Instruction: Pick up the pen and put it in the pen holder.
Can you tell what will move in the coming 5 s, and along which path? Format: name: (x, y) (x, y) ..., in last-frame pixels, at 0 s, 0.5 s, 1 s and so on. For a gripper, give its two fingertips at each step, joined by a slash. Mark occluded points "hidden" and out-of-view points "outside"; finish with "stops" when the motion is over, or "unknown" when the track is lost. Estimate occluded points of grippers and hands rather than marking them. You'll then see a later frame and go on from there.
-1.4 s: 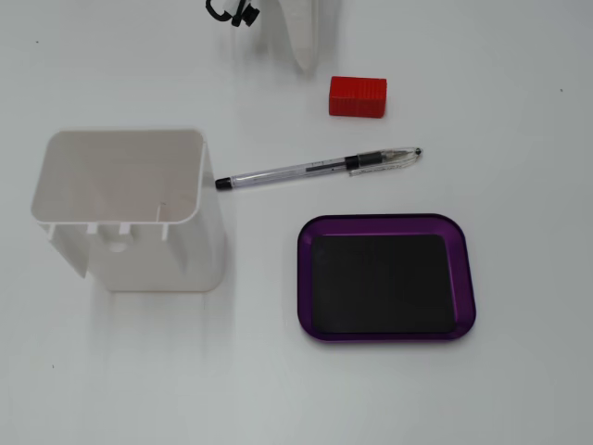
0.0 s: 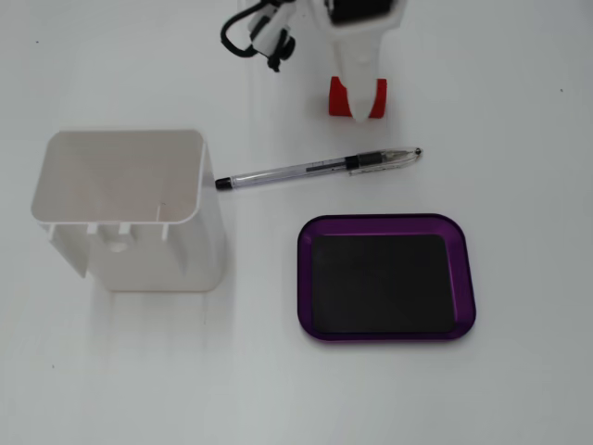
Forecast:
clear pen with black grip: (319, 169) (319, 169) (319, 169) (317, 137) hidden hidden (185, 64) (171, 132) (165, 144) (167, 220) (167, 220)
white robot gripper: (360, 121)/(359, 108) (344, 182)/(343, 154) (344, 191)/(341, 159) (340, 148)/(341, 130) outside outside (159, 74)/(198, 80) (149, 136)/(188, 134) (140, 128)/(179, 127) (132, 125)/(170, 127) outside

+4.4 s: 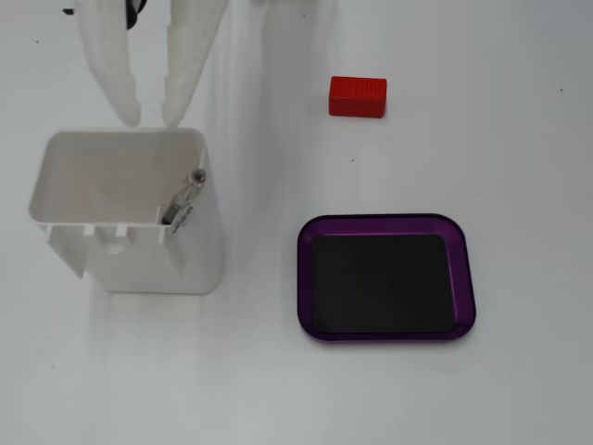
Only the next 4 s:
white robot gripper: (132, 125)/(170, 127) outside outside (283, 38)/(288, 33) (287, 65)/(292, 61) (285, 71)/(290, 67) stops

